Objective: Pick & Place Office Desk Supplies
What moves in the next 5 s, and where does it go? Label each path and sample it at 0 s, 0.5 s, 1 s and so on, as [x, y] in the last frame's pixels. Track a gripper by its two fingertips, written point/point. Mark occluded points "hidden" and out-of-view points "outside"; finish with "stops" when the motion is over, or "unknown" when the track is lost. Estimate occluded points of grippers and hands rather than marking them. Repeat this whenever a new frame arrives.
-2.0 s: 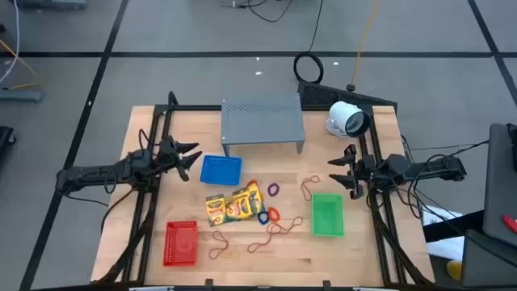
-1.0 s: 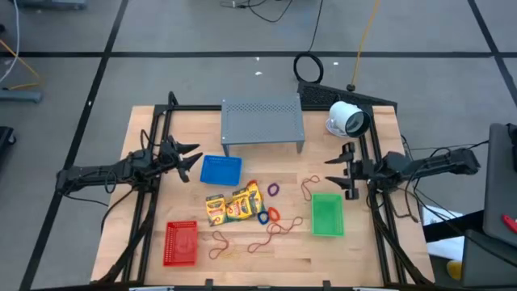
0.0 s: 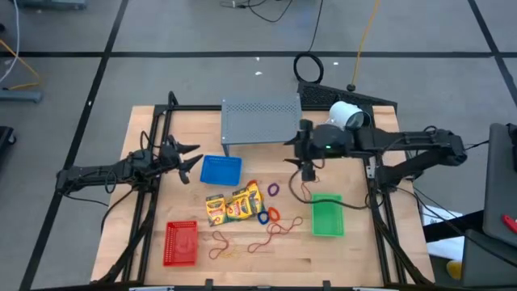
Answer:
purple hair tie: [273, 189] [273, 189] [273, 189] hidden hidden hidden hidden hidden hidden hidden [258, 183]
robot's right gripper: [282, 158]/[282, 145] [279, 181]/[275, 169] [280, 199]/[276, 188] [272, 200]/[268, 190] [272, 197]/[270, 187] [275, 199]/[272, 189] [276, 200]/[273, 190] [277, 199]/[274, 190] [277, 196]/[275, 190] [273, 192]/[273, 192] [264, 192]/[264, 192]

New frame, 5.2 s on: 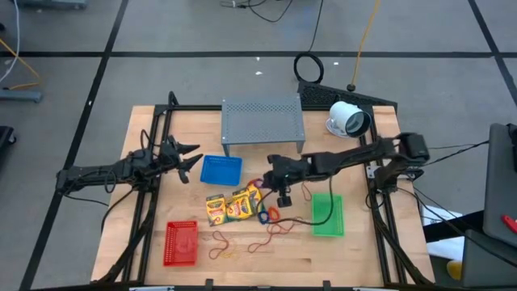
purple hair tie: [258, 183] [243, 167] [238, 168] [233, 169] [229, 170] [229, 171] [229, 171] [217, 169] [206, 186] [195, 208] [185, 229]
robot's left gripper: [200, 146]/[203, 155] [202, 153]/[202, 163] [204, 157]/[203, 168] [222, 158]/[220, 169] [234, 159]/[232, 171] [234, 169]/[233, 171] [234, 169]/[234, 170] [224, 167]/[224, 168] [196, 183]/[196, 184] [187, 211]/[187, 212] [186, 231]/[186, 231]
robot's right gripper: [260, 185]/[260, 185] [243, 171]/[243, 171] [233, 174]/[233, 174] [233, 172]/[233, 172] [233, 175]/[233, 175] [233, 175]/[233, 175] [233, 177]/[232, 174] [239, 185]/[236, 175] [248, 162]/[248, 152] [257, 159]/[260, 150] [263, 166]/[265, 157]

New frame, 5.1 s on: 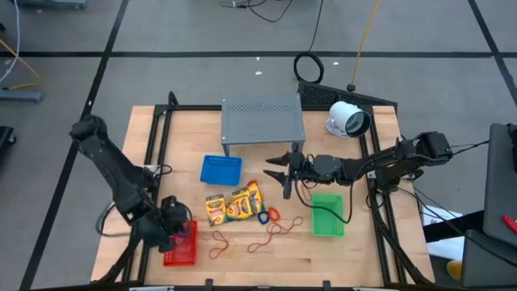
robot's left gripper: [185, 231]/[185, 232] [185, 231]/[185, 233] [186, 229]/[187, 236] [189, 226]/[188, 233] [205, 224]/[204, 231] [217, 228]/[215, 234] [220, 233]/[218, 239] stops
robot's right gripper: [263, 169]/[265, 160] [264, 179]/[265, 170] stops

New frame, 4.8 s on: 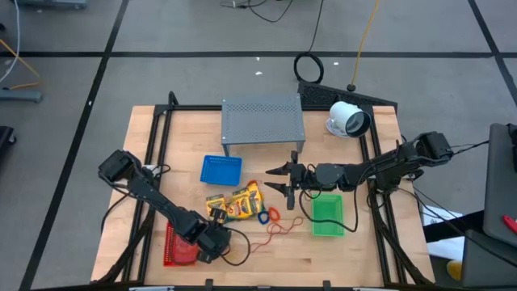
red rubber band: hidden hidden hidden hidden [230, 231] [244, 215] [259, 198] [270, 186] stops
robot's left gripper: [223, 234]/[221, 241] [222, 235]/[221, 241] [222, 238]/[221, 238] [222, 234]/[222, 234] [229, 220]/[229, 220] [248, 205]/[248, 205] [259, 186]/[259, 186] [267, 177]/[267, 177] stops
robot's right gripper: [264, 181]/[265, 172] [264, 181]/[265, 172] [264, 181]/[265, 172] [264, 181]/[265, 171] [264, 176]/[265, 167] [276, 167]/[278, 157] [278, 180]/[278, 170] [276, 186]/[277, 176] [268, 188]/[269, 179] [267, 186]/[267, 182] [267, 185]/[267, 185]

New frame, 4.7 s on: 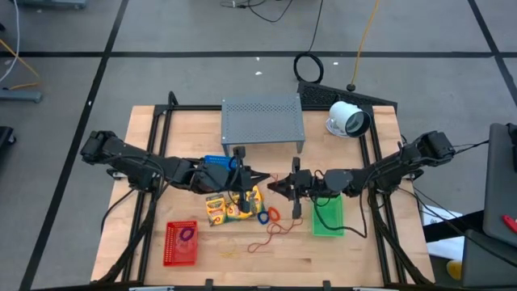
red rubber band: [273, 185] [272, 186] [280, 192] [298, 192] [308, 194] hidden hidden [326, 215] stops
robot's left gripper: [270, 174]/[270, 174] [268, 174]/[268, 176] [266, 167]/[267, 178] [237, 161]/[239, 175] [225, 170]/[226, 184] [224, 173]/[226, 187] [223, 174]/[224, 188] [223, 174]/[224, 188] [223, 174]/[224, 188] [223, 175]/[224, 189] [223, 180]/[223, 194]
robot's right gripper: [267, 185]/[267, 185] [267, 184]/[267, 184] [268, 185]/[268, 185] [290, 181]/[290, 181] [307, 193]/[307, 193] [317, 207]/[317, 207] [329, 209]/[329, 209] [327, 217]/[327, 217] [325, 218]/[326, 216] [325, 217]/[326, 213] [324, 205]/[325, 201]

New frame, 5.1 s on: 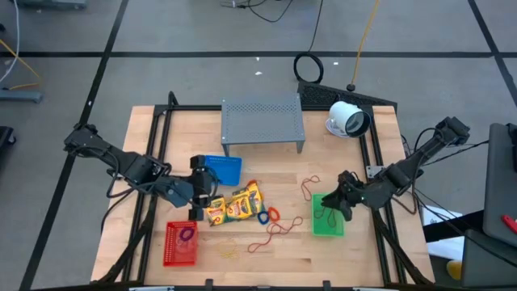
red rubber band: [309, 187] [309, 187] [309, 187] [309, 187] [309, 187] [309, 187] [309, 187] [309, 187] [309, 187] [309, 187] [303, 175]
robot's left gripper: [223, 182]/[223, 197] [223, 178]/[223, 193] [224, 170]/[225, 184] [210, 148]/[216, 160] [204, 142]/[211, 154] [207, 145]/[210, 157] [213, 142]/[215, 154] stops
robot's right gripper: [322, 204]/[323, 200] [318, 193]/[316, 187] [296, 181]/[296, 174] [305, 165]/[306, 159] [311, 172]/[312, 167] [307, 169]/[308, 163] [309, 175]/[308, 170] [304, 178]/[303, 173] [309, 181]/[308, 176] [307, 179]/[307, 178] [300, 171]/[300, 171]

